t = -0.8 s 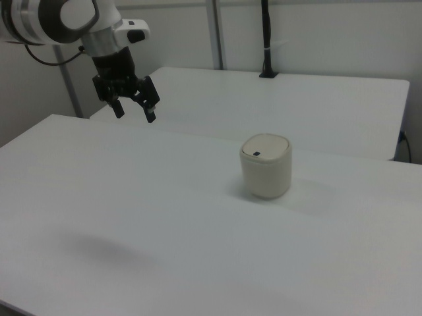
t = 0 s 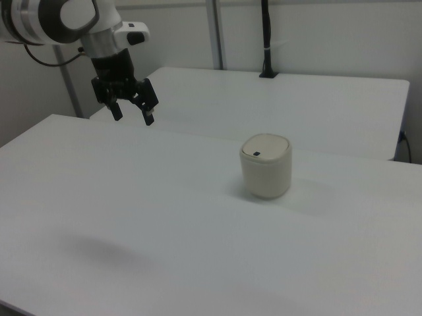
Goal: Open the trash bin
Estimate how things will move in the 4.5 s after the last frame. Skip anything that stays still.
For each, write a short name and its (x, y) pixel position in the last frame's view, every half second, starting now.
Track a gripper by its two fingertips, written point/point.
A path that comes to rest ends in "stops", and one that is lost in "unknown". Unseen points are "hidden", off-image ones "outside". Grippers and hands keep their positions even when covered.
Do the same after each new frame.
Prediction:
gripper: (150, 123)/(122, 119) (162, 123)/(132, 121) (201, 108)/(190, 104) (244, 113)/(244, 113) (259, 138)/(259, 138) (258, 150)/(257, 150) (257, 151)/(257, 151) (262, 130)/(262, 130) (224, 109)/(224, 108) (163, 118)/(158, 111)

